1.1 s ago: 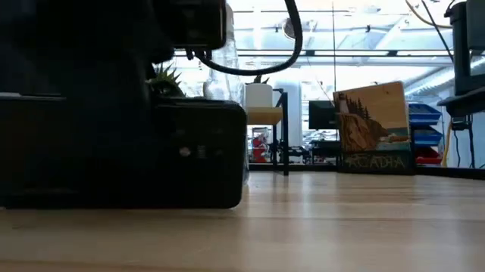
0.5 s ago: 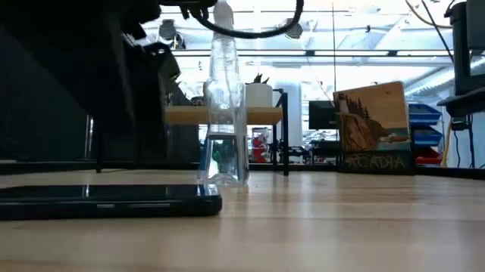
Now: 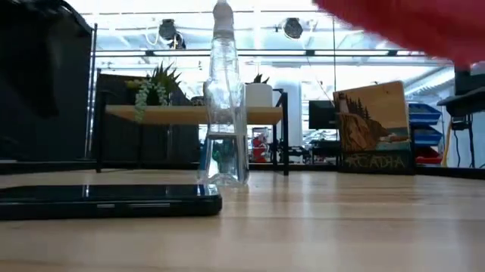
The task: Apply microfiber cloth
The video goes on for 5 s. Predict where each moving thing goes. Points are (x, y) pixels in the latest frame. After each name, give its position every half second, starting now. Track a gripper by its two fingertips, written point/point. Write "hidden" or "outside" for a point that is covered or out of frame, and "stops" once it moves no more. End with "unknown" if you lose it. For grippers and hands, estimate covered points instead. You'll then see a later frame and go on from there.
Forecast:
pink microfiber cloth: (418, 19) (412, 122) (410, 158) (409, 165) (408, 168) stops
left gripper: (42, 115)/(56, 113) (40, 87)/(57, 84) (32, 92)/(84, 41) (63, 74)/(94, 35) (104, 49)/(99, 38) (138, 32)/(103, 45) (138, 45)/(102, 68) (130, 56)/(97, 86) (124, 74)/(97, 102) (124, 69)/(96, 98) (124, 64)/(95, 94)
right gripper: outside (411, 150)/(400, 138) (424, 125)/(407, 124) (408, 91)/(403, 102) (384, 55)/(396, 78) (367, 29)/(393, 63) (375, 44)/(400, 83) (382, 68)/(405, 103) (382, 73)/(405, 105) stops

